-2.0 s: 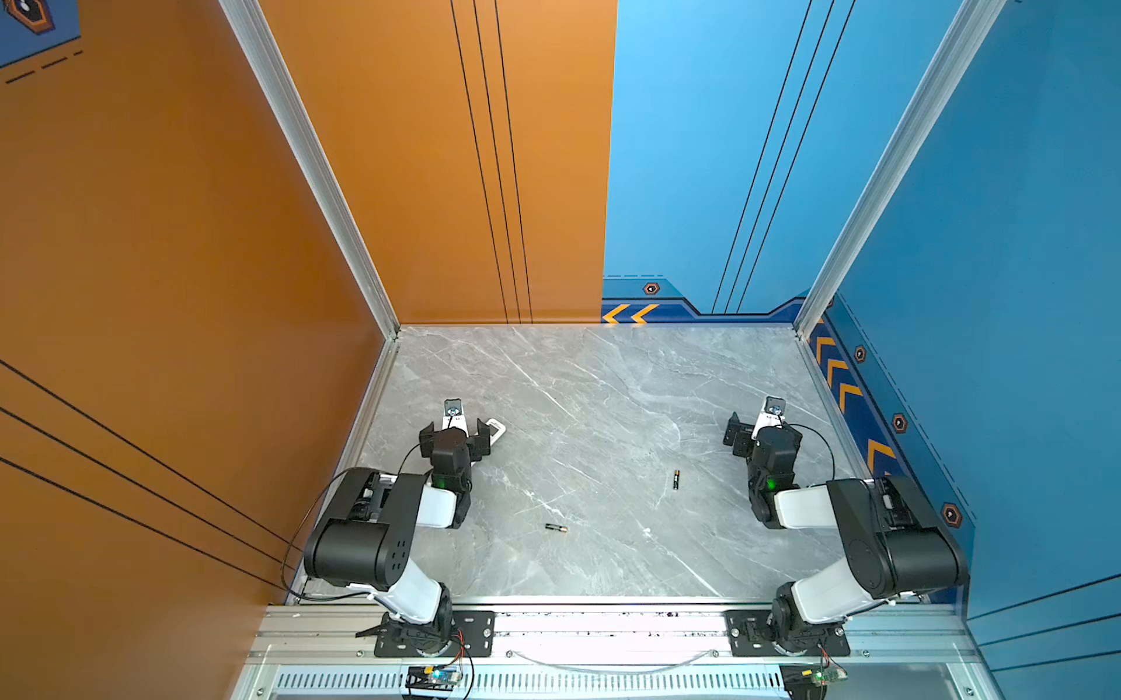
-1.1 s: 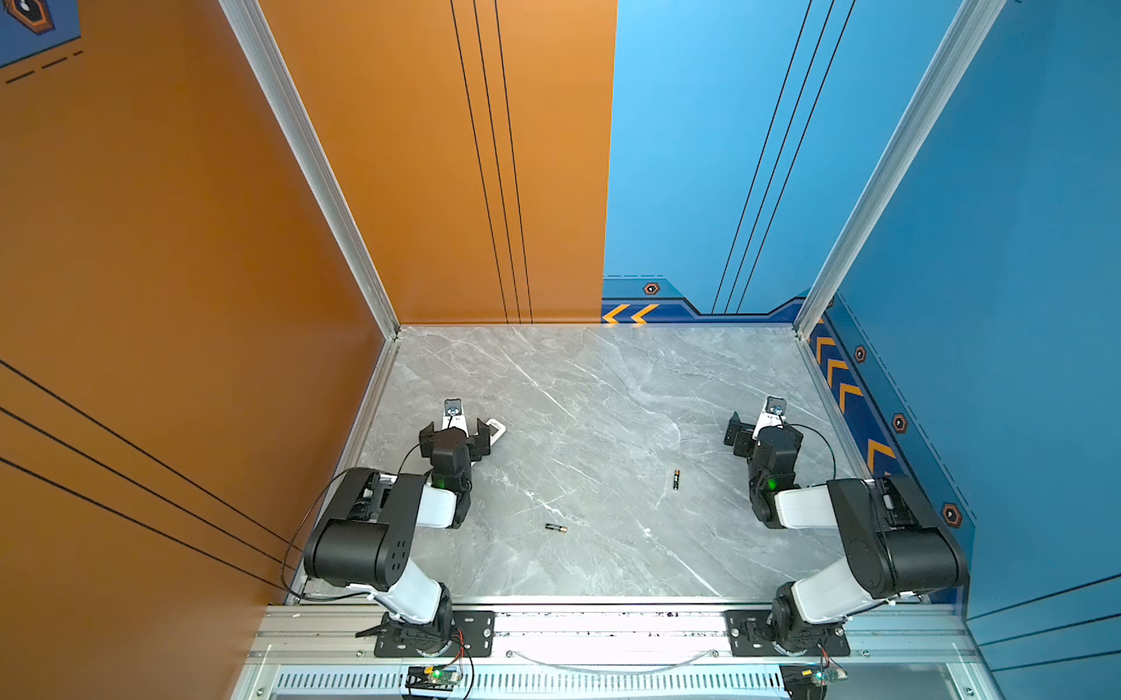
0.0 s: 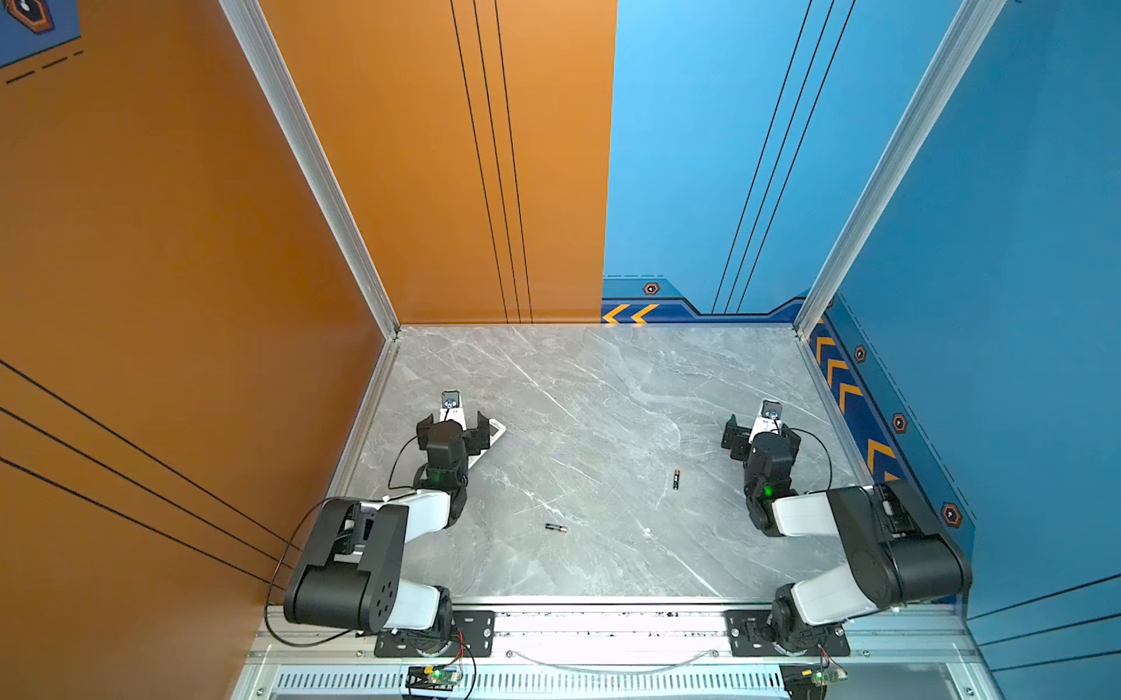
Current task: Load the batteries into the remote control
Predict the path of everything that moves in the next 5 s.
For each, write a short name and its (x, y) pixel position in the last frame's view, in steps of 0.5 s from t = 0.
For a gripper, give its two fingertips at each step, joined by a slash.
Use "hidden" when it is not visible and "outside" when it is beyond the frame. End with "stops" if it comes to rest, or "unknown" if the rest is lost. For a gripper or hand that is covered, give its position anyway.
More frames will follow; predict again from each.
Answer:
white remote control: (480, 443) (480, 443) hidden hidden (480, 443) (480, 443) (480, 443) (483, 444) (490, 446) (519, 442) (559, 433)
robot's left gripper: (434, 416)/(478, 414) (441, 413)/(487, 411) (480, 431)/(524, 430) (507, 441)/(548, 449) (473, 429)/(515, 432) (467, 432)/(508, 436) (468, 435)/(507, 439) (473, 438)/(504, 441) (482, 439)/(502, 441) (515, 433)/(535, 436) (561, 419)/(579, 423)
robot's right gripper: (736, 417)/(782, 426) (731, 390)/(782, 398) (685, 410)/(733, 407) (639, 447)/(679, 429) (628, 460)/(664, 438) (625, 460)/(660, 436) (624, 458)/(659, 434) (629, 453)/(665, 431) (632, 451)/(669, 431) (641, 454)/(675, 441) (641, 454)/(665, 439)

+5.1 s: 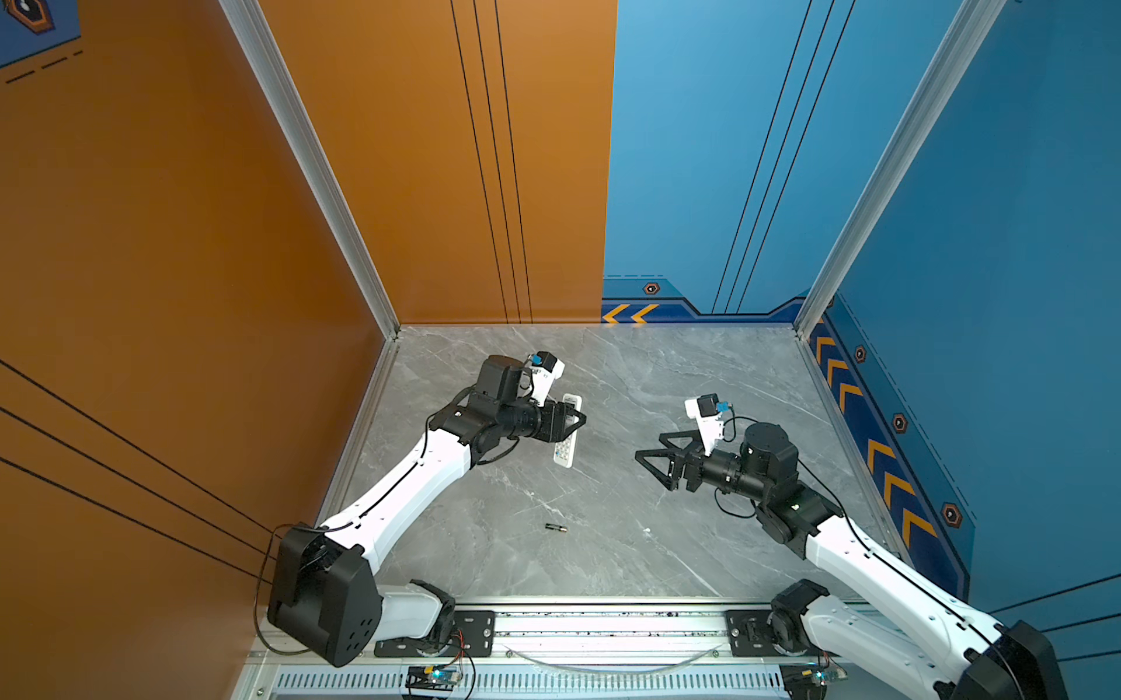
white remote control: (567, 430) (588, 433) (607, 443) (615, 444) (618, 444) (618, 444) (617, 441) (619, 435) (626, 424) (629, 429) (631, 436)
robot's left gripper: (567, 415)/(584, 420) (593, 414)/(607, 423) (615, 422)/(624, 435) (622, 428)/(629, 442) (624, 428)/(632, 442) (624, 427)/(631, 442) (622, 424)/(629, 439) (622, 422)/(629, 437) (602, 405)/(625, 428) (583, 403)/(616, 430) (590, 413)/(621, 432)
robot's right gripper: (638, 453)/(659, 438) (620, 467)/(629, 442) (608, 470)/(611, 442) (602, 482)/(601, 453) (601, 481)/(599, 456) (595, 481)/(592, 463) (601, 479)/(598, 455) (601, 475)/(599, 458) (606, 456)/(610, 442) (619, 452)/(632, 439) (620, 462)/(636, 448)

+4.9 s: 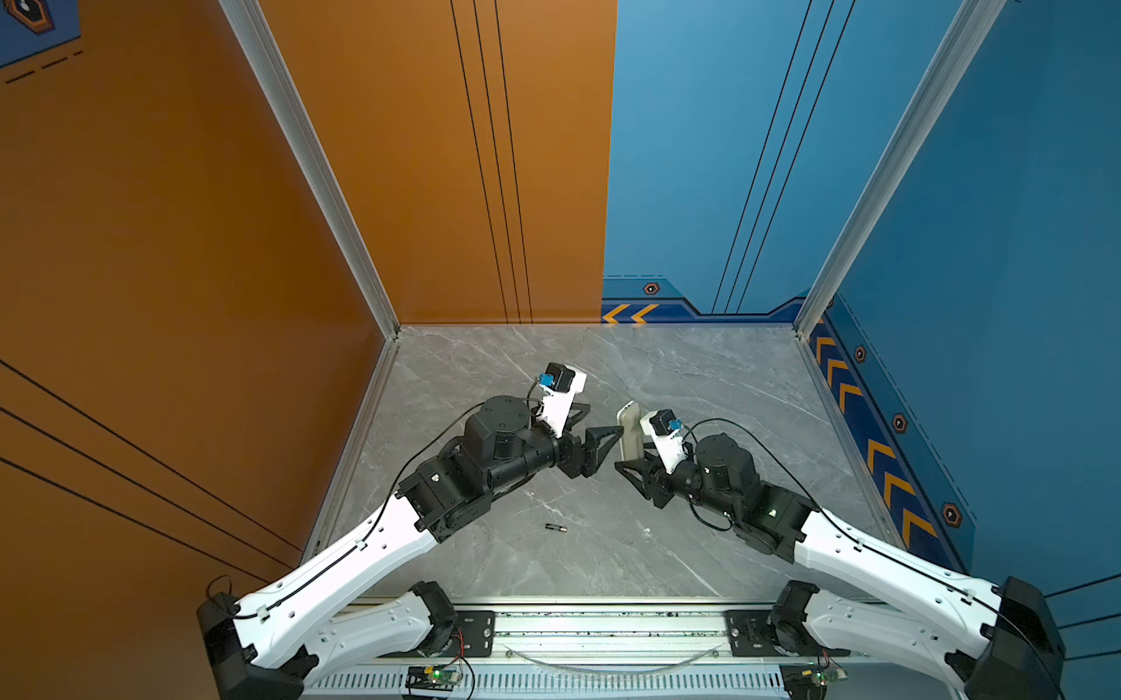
white remote control: (631, 436) (631, 436) (629, 436) (629, 434) (631, 432) (631, 430) (631, 429) (627, 428) (612, 427) (596, 425) (587, 432)
robot's left gripper: (591, 409)/(622, 430) (601, 414)/(623, 426) (615, 413)/(631, 423) (615, 408)/(633, 417) (617, 404)/(636, 412) (622, 406)/(642, 414) (631, 408)/(640, 411) (630, 407)/(639, 411) (612, 399)/(621, 402) (593, 395)/(601, 398) (589, 407)/(595, 409)
robot's right gripper: (620, 462)/(635, 448) (619, 462)/(636, 448) (617, 463)/(634, 449) (617, 462)/(633, 447) (617, 457)/(635, 443) (617, 456)/(635, 442) (617, 455)/(634, 442) (617, 455)/(634, 442) (609, 459)/(638, 435) (625, 470)/(656, 435) (623, 487)/(651, 446)

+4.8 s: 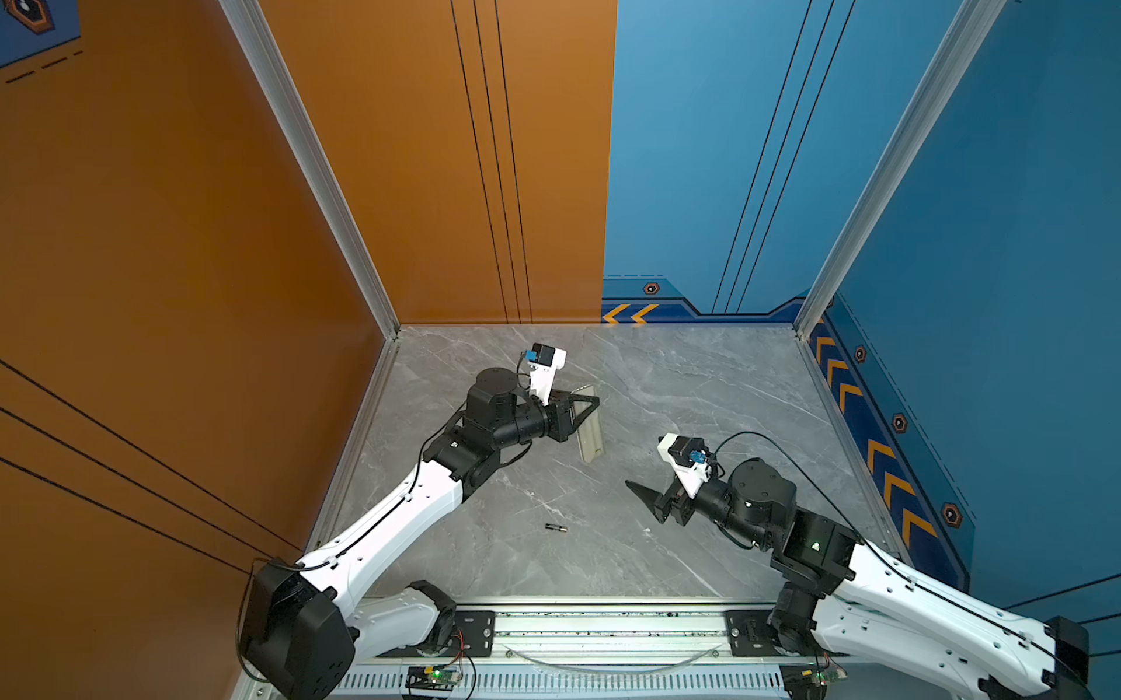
white remote control: (587, 423) (587, 446) (587, 468) (585, 468) (585, 469) (586, 472) (588, 475) (590, 479) stops
robot's left gripper: (590, 399)/(597, 401) (585, 432)/(591, 433) (592, 441)/(596, 441) (592, 439)/(596, 438) (592, 441)/(595, 441) (593, 445)/(596, 444) (598, 450)/(601, 449) (602, 454)/(605, 454) stops
robot's right gripper: (629, 480)/(659, 441) (616, 497)/(640, 452) (612, 503)/(633, 453) (616, 506)/(632, 454) (601, 508)/(614, 457) (596, 502)/(609, 450) stops

